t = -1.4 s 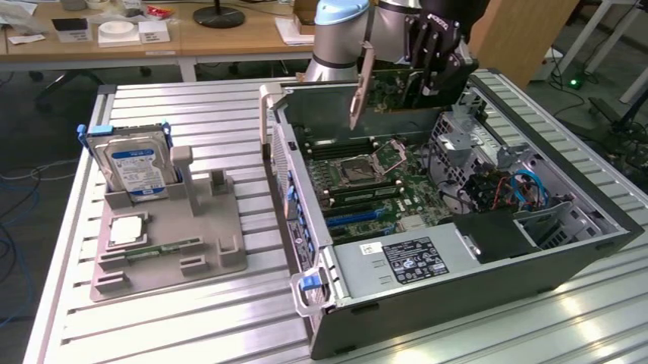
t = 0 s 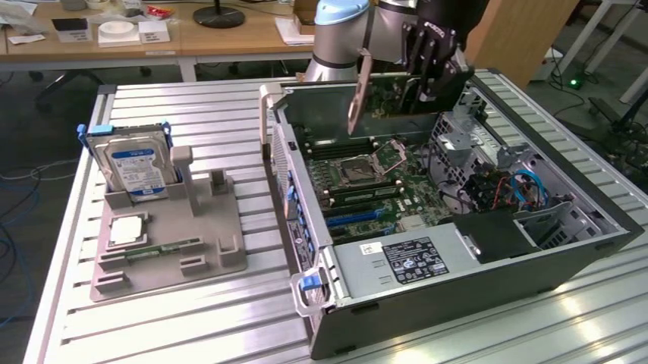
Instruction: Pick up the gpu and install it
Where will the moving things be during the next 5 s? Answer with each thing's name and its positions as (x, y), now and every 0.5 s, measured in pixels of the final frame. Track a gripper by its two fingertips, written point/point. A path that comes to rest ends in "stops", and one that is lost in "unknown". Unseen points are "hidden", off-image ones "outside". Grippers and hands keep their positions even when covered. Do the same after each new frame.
graphics card: (407, 95) (405, 99) (402, 104) (400, 108) (399, 113) (396, 118) (391, 123) (387, 129) (385, 133) (383, 136) (379, 141)
gripper: (409, 104)/(415, 112) (408, 108)/(414, 116) (406, 112)/(411, 120) (402, 117)/(407, 125) (402, 119)/(407, 127) (400, 123)/(405, 131) (397, 127)/(402, 135) (389, 132)/(393, 140) (388, 137)/(392, 145) (386, 140)/(391, 148) (381, 145)/(385, 153)

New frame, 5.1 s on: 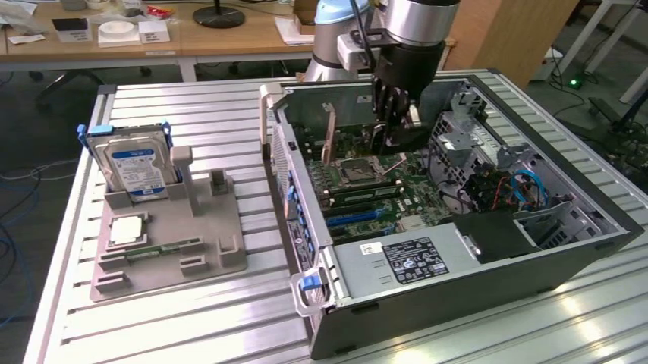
graphics card: (379, 142) (378, 145) (376, 149) (375, 154) (373, 158) (372, 161) (370, 166) (368, 169) stops
gripper: (381, 145)/(385, 154) (382, 150)/(387, 158) (382, 153)/(386, 162) (379, 158)/(383, 166) (377, 162)/(381, 171) (375, 166)/(379, 175) (372, 171)/(376, 179) (370, 174)/(373, 182) (370, 174)/(373, 182) (370, 174)/(374, 183) (372, 179)/(376, 187)

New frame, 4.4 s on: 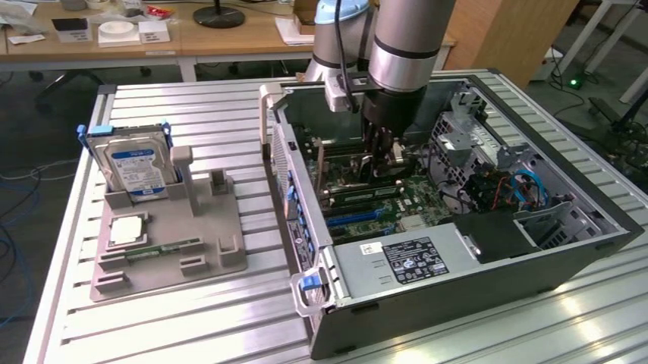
graphics card: (368, 170) (368, 173) (368, 176) (368, 179) (367, 181) (366, 183) (366, 186) (365, 189) (364, 192) (362, 194) (361, 196)
gripper: (370, 174)/(373, 182) (372, 177)/(375, 186) (373, 180)/(376, 189) (372, 183)/(376, 192) (369, 184)/(373, 193) (369, 187)/(373, 196) (370, 189)/(373, 198) (368, 192)/(372, 201) (367, 195)/(370, 204) stops

